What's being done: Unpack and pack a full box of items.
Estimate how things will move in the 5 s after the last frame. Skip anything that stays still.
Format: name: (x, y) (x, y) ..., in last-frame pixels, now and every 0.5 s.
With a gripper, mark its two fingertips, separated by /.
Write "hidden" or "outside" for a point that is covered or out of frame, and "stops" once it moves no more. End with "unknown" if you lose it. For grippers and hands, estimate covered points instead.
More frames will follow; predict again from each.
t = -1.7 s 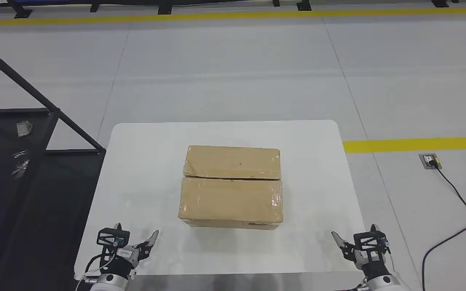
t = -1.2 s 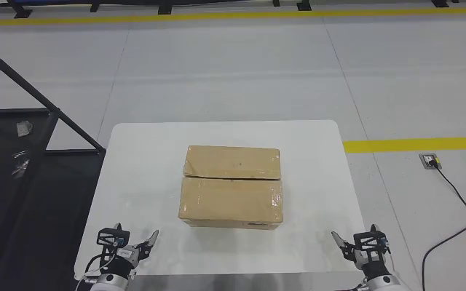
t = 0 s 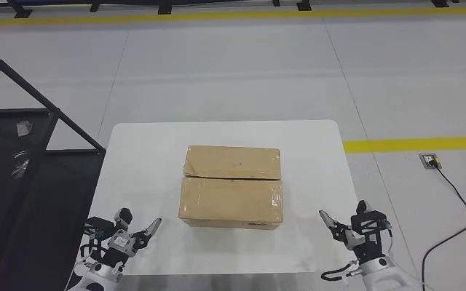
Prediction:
robot's left gripper: (123, 210)/(161, 221) (139, 204)/(167, 214) (144, 201)/(162, 210) (146, 202)/(163, 208) (149, 200)/(166, 208) (167, 210)/(188, 227) (170, 220)/(191, 242) (170, 220)/(191, 242) (168, 219)/(192, 241) (169, 219)/(192, 242) (166, 221)/(190, 245)
robot's right gripper: (317, 214)/(363, 203) (290, 217)/(314, 195) (292, 188)/(291, 180) (282, 188)/(281, 180) (285, 229)/(271, 202) (274, 280)/(269, 239) (272, 250)/(261, 221) (271, 253)/(261, 222) (261, 195)/(253, 202) (258, 167)/(256, 182) (265, 135)/(258, 149)

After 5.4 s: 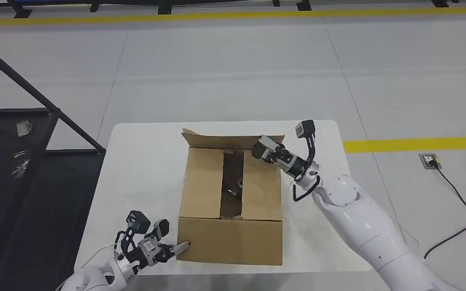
robot's left gripper: (165, 221)/(190, 245) (169, 221)/(194, 246) (167, 223)/(193, 247) (156, 216)/(183, 238) (138, 213)/(163, 227) (143, 215)/(169, 231) (162, 206)/(193, 225) (154, 194)/(184, 206) (120, 203)/(155, 211) (129, 207)/(163, 213) (113, 195)/(154, 207)
robot's right gripper: (262, 137)/(255, 146) (249, 118)/(254, 133) (255, 112)/(264, 133) (241, 124)/(239, 139) (212, 159)/(228, 176) (213, 145)/(219, 168) (202, 137)/(203, 160) (191, 146)/(191, 165) (207, 149)/(205, 159) (226, 148)/(219, 152) (228, 160)/(219, 153)

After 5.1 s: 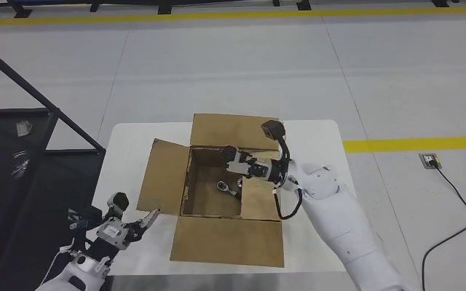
robot's left gripper: (119, 194)/(160, 212) (195, 195)/(224, 225) (198, 195)/(228, 224) (227, 197)/(244, 202) (243, 197)/(258, 198) (252, 192)/(264, 196) (272, 182)/(287, 189) (292, 186)/(316, 191) (296, 183)/(319, 187) (245, 155)/(253, 165) (143, 179)/(131, 190)
robot's right gripper: (230, 167)/(222, 154) (275, 196)/(267, 162) (285, 192)/(277, 161) (315, 191)/(298, 158) (329, 195)/(310, 162) (336, 196)/(317, 161) (375, 199)/(354, 165) (397, 202)/(374, 172) (400, 198)/(376, 170) (314, 196)/(327, 155) (225, 209)/(246, 167)

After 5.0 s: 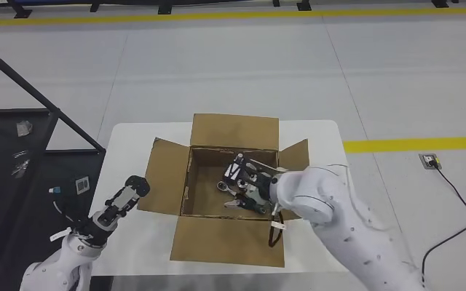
silver metal socket: (243, 183) (243, 183) (243, 183) (241, 183) (229, 172) (310, 135) (340, 166) (337, 175) (333, 184) (330, 193) (331, 193)
robot's left gripper: (143, 179)/(131, 190) (143, 191)/(129, 205) stops
robot's right gripper: (225, 209)/(246, 167) (226, 194)/(250, 165) (231, 192)/(254, 166) (235, 188)/(241, 181) (223, 179)/(227, 172) (306, 137)/(315, 131) (336, 164)/(344, 161) (329, 184)/(336, 180) (327, 190)/(334, 187) (323, 194)/(334, 189) (327, 170)/(367, 156)

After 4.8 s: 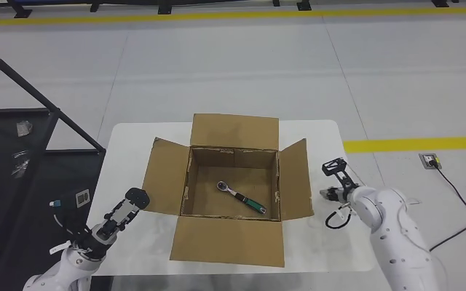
green-handled ratchet wrench: (242, 197) (242, 197) (242, 197) (242, 197) (243, 197) (243, 197) (244, 196) (245, 196) (234, 183) (230, 181) (318, 133)
robot's left gripper: (143, 191)/(129, 205) (143, 191)/(129, 205) (118, 196)/(98, 211) (119, 197)/(97, 213) (117, 196)/(95, 211) (117, 195)/(95, 209) (120, 193)/(99, 207) (121, 195)/(100, 208) (122, 195)/(102, 208) (128, 193)/(109, 206) (127, 195)/(109, 209)
robot's right gripper: (318, 193)/(347, 182) (303, 136)/(346, 108) (220, 196)/(240, 158) (225, 199)/(243, 172) (232, 197)/(244, 179) (234, 196)/(245, 181) (235, 196)/(244, 187) (239, 194)/(240, 193) (220, 177)/(221, 176) (218, 172)/(218, 171) (311, 129)/(313, 128)

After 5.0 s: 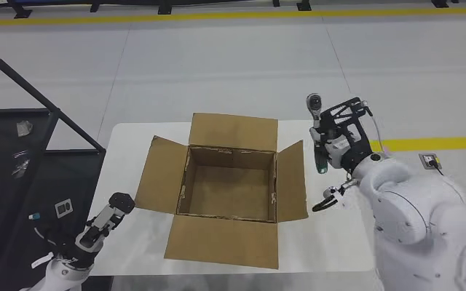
green-handled ratchet wrench: (318, 133) (359, 182) (355, 208) (349, 208) (343, 208) stops
silver metal socket: (331, 193) (331, 193) (331, 193) (327, 194) (323, 194) stops
robot's left gripper: (127, 195)/(109, 209) (131, 190)/(111, 203) (138, 183)/(119, 195) (130, 183)/(110, 194) (130, 183)/(110, 194) (130, 183)/(110, 194) (130, 183)/(110, 194) (130, 183)/(110, 194) (125, 185)/(105, 195) (110, 185)/(92, 188) (108, 185)/(94, 185)
robot's right gripper: (311, 129)/(313, 128) (355, 176)/(356, 176) (350, 202)/(351, 202) (340, 205)/(340, 205) (328, 204)/(329, 204) (340, 203)/(341, 203) (333, 202)/(345, 203) (329, 164)/(365, 165) (292, 170)/(322, 148) (292, 172)/(314, 160) (280, 181)/(303, 180)

